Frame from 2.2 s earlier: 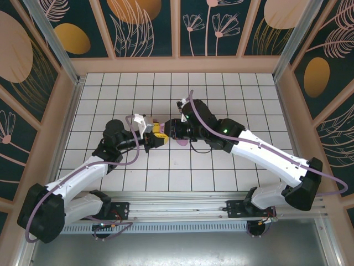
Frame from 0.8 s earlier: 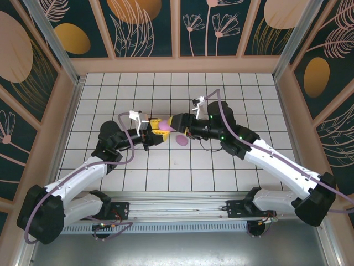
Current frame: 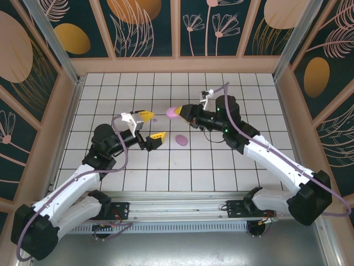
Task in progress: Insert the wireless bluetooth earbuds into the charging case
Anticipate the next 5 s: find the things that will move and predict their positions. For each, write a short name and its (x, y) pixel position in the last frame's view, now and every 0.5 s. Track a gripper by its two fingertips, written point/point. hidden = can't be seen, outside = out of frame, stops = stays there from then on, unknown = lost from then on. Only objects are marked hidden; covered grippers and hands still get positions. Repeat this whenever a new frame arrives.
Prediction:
purple earbud charging case: (173, 112) (178, 109) (178, 111) stops
purple earbud charging case: (181, 140) (181, 140) (181, 140) (181, 140) (181, 140) (181, 140) (181, 140) hidden (175, 135) (173, 140) (170, 145)
robot's left gripper: (154, 115)/(165, 132) (131, 115)/(150, 121) (133, 121)/(151, 125) (138, 119)/(156, 124) (138, 123)/(156, 129) (148, 128)/(162, 137) (150, 129)/(162, 138) (152, 126)/(162, 137) (160, 132)/(164, 147) (166, 137)/(167, 152) (167, 139)/(167, 153)
robot's right gripper: (177, 112)/(179, 114) (179, 108)/(182, 110) (180, 108)/(183, 110) (184, 109)/(191, 113) (171, 129)/(180, 127) (176, 142)/(186, 137) (179, 145)/(187, 140) (181, 143)/(186, 140) (175, 146)/(179, 141) (173, 152)/(175, 145) (173, 152)/(174, 146)

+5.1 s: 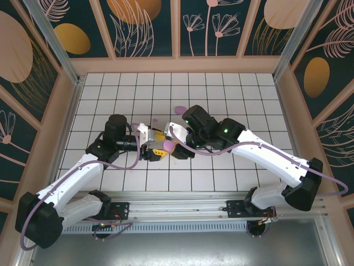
purple earbud charging case: (169, 146) (170, 146) (170, 143) (171, 138) (171, 133) (167, 127) stops
robot's left gripper: (167, 139)/(167, 152) (167, 145)/(167, 150) (167, 140)/(167, 145) (167, 141)/(167, 146) (166, 136)/(167, 141) (162, 131)/(164, 135) stops
robot's right gripper: (173, 152)/(174, 146) (173, 153)/(175, 146) (173, 147)/(176, 139) (178, 134)/(183, 125) (180, 132)/(187, 123) (198, 112)/(207, 110) (202, 117)/(208, 117) (206, 117)/(211, 116) (205, 119)/(210, 119) (204, 120)/(210, 121) (203, 122)/(209, 122)

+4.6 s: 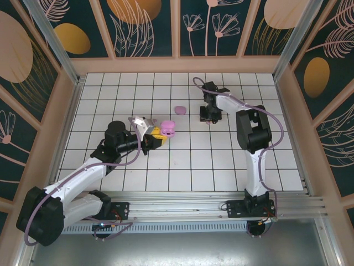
small purple earbud: (208, 122) (206, 124) (206, 124) hidden hidden hidden hidden hidden hidden hidden (174, 131)
robot's right gripper: (204, 121)/(210, 121) (203, 121)/(210, 121) (198, 124)/(202, 121) (203, 125)/(207, 121) (206, 129)/(210, 124) (205, 126)/(209, 122) (205, 126)/(208, 122) (204, 125)/(205, 124) (195, 113)/(197, 112) (183, 126)/(184, 126) (174, 131)/(175, 131)

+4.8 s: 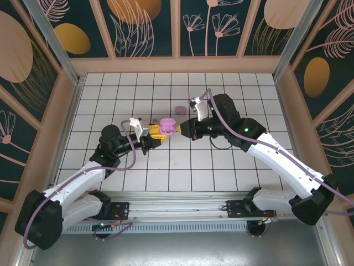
purple earbud charging case: (168, 127) (167, 128) (167, 129) (166, 129) (166, 130) (161, 127) (154, 126) (150, 128) stops
small purple earbud: (176, 131) (170, 132) (168, 133) (167, 134) (167, 134) (163, 131) (158, 129) (154, 131) (153, 131) stops
robot's left gripper: (164, 130)/(165, 134) (164, 132)/(165, 136) (164, 133)/(165, 137) (163, 133)/(165, 137) (163, 134)/(164, 138) (159, 130)/(161, 135) (150, 131)/(153, 134) (146, 133)/(149, 137) stops
robot's right gripper: (179, 128)/(180, 128) (170, 133)/(172, 133) (170, 131)/(172, 130) (169, 132)/(172, 131) (168, 132)/(173, 130) (177, 118)/(183, 116) (183, 109)/(189, 110) (155, 106)/(159, 106) (151, 113)/(155, 112) (152, 121)/(156, 120) (152, 123)/(155, 122)

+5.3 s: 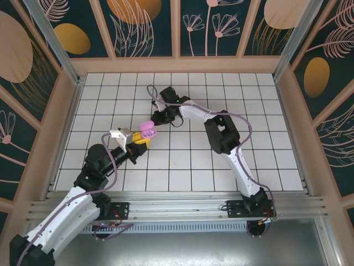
purple earbud charging case: (148, 129) (147, 128) (152, 117) (161, 105) (163, 104) (163, 104) (164, 104) (164, 105) (164, 106) (164, 106) (168, 113)
small purple earbud: (152, 132) (151, 131) (157, 120) (165, 108) (166, 108) hidden hidden hidden hidden hidden (173, 117)
robot's left gripper: (145, 135)/(148, 138) (144, 134)/(147, 137) (149, 121)/(152, 125) (158, 109)/(162, 112) (160, 108)/(163, 112) (159, 109)/(163, 112) (160, 109)/(164, 113) (161, 110)/(164, 113) (161, 110)/(164, 114) (161, 111)/(164, 115) (164, 115)/(167, 119)
robot's right gripper: (153, 123)/(155, 123) (163, 114)/(165, 113) (177, 103)/(179, 103) (183, 102)/(185, 102) (169, 110)/(171, 110) (164, 109)/(167, 109) (163, 108)/(165, 108) (162, 108)/(164, 108) (160, 109)/(165, 109) (162, 108)/(167, 108) (175, 95)/(180, 95)

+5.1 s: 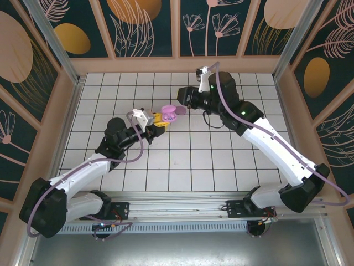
purple earbud charging case: (169, 114) (170, 118) (169, 116) (169, 115) (169, 117) (170, 122) (164, 134) (159, 139) (157, 141) stops
robot's left gripper: (165, 118)/(167, 121) (166, 120)/(169, 125) (165, 117)/(167, 122) (166, 117)/(168, 121) (166, 119)/(168, 123) (144, 114)/(158, 129) (126, 125)/(145, 135) (121, 127)/(141, 135) (117, 117)/(137, 121) (102, 114)/(122, 113) (95, 127)/(115, 124)
robot's right gripper: (177, 93)/(182, 93) (172, 108)/(176, 108) (186, 120)/(193, 120) (176, 116)/(181, 119) (170, 118)/(171, 119) (171, 122)/(173, 123) (159, 139)/(162, 140) (155, 139)/(162, 140) (167, 117)/(185, 116) (235, 124)/(254, 129) (241, 122)/(260, 126)

